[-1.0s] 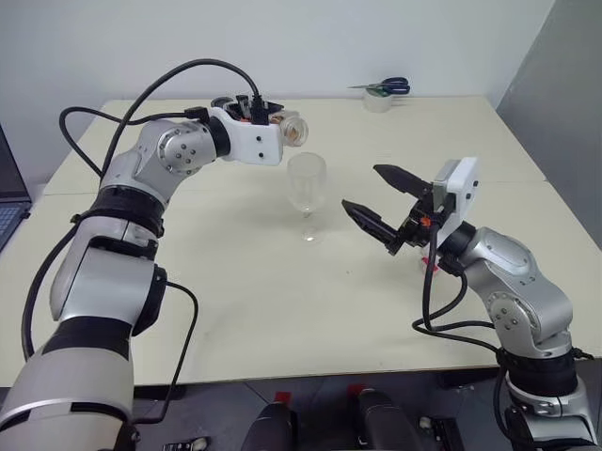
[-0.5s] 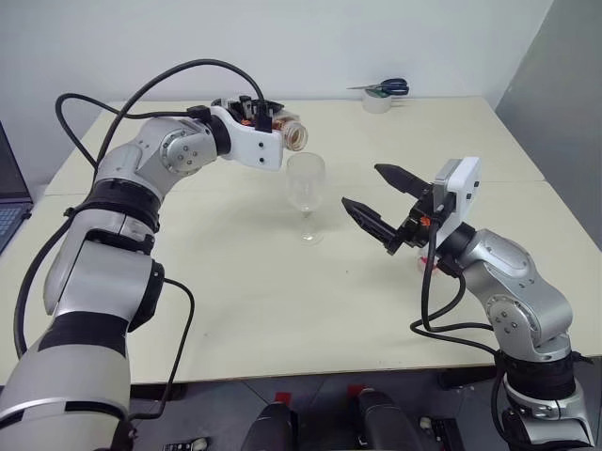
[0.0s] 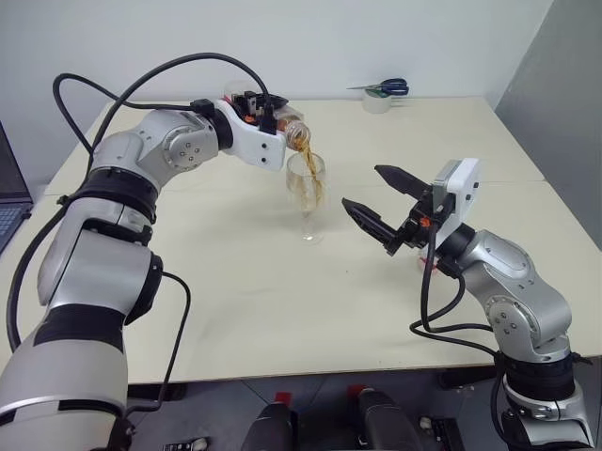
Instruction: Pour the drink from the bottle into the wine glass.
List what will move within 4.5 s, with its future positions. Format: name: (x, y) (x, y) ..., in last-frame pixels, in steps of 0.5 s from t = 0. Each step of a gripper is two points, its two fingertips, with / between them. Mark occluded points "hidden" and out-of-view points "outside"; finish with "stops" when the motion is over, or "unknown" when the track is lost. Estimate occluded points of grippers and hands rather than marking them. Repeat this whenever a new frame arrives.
clear plastic drink bottle: (262, 113) (260, 112) (257, 110) (258, 116) (261, 134) (238, 167) (178, 210) (189, 201) (200, 200) (198, 201)
left gripper: (288, 101)/(270, 133) (287, 102)/(268, 133) (285, 100)/(265, 131) (284, 103)/(268, 134) (284, 110)/(277, 144) (243, 141)/(255, 168) (160, 196)/(191, 199) (168, 190)/(204, 189) (175, 193)/(219, 193) (169, 200)/(227, 201)
right gripper: (341, 198)/(374, 167) (341, 198)/(374, 167) (340, 199)/(372, 168) (338, 201)/(371, 169) (337, 203)/(369, 171) (335, 226)/(364, 191) (335, 277)/(355, 234) (334, 277)/(355, 236) (334, 271)/(356, 231) (333, 270)/(356, 229)

